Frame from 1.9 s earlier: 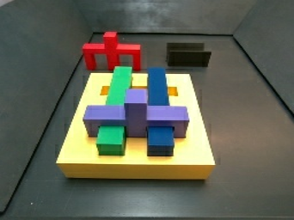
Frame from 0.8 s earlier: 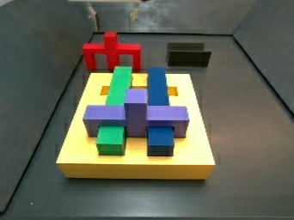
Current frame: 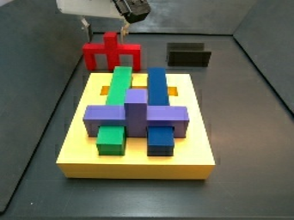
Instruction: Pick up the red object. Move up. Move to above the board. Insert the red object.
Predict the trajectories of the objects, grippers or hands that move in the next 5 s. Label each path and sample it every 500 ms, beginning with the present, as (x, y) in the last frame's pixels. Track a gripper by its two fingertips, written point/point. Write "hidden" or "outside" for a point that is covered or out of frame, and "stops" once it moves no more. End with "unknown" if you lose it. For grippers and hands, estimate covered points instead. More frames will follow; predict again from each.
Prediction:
red three-pronged block: (112, 51) (107, 51) (107, 50) (105, 50) (103, 42) (101, 34) (96, 1) hidden (188, 0) (146, 2) (146, 20)
robot gripper: (90, 43)/(122, 44) (97, 43)/(115, 44) (99, 43)/(113, 44) (97, 43)/(112, 44) (95, 35)/(110, 37) (92, 26)/(108, 28) outside outside outside outside (133, 6)/(159, 8)

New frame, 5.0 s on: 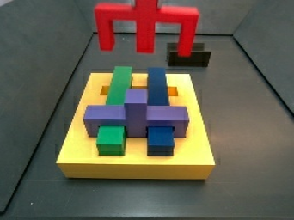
red three-pronged block: (146, 20) (143, 41) (140, 54) (137, 56) (140, 55) (142, 54) (139, 57) (137, 63) (138, 64) (139, 65) (139, 67)
robot gripper: (133, 6)/(159, 8) (131, 31)/(155, 31) (128, 46)/(151, 46) (125, 48)/(149, 48) (127, 47)/(151, 48) (129, 46)/(153, 47) (127, 49)/(150, 49) (126, 56)/(148, 57) (127, 57)/(149, 58) (129, 59)/(150, 59) (129, 61)/(150, 61)

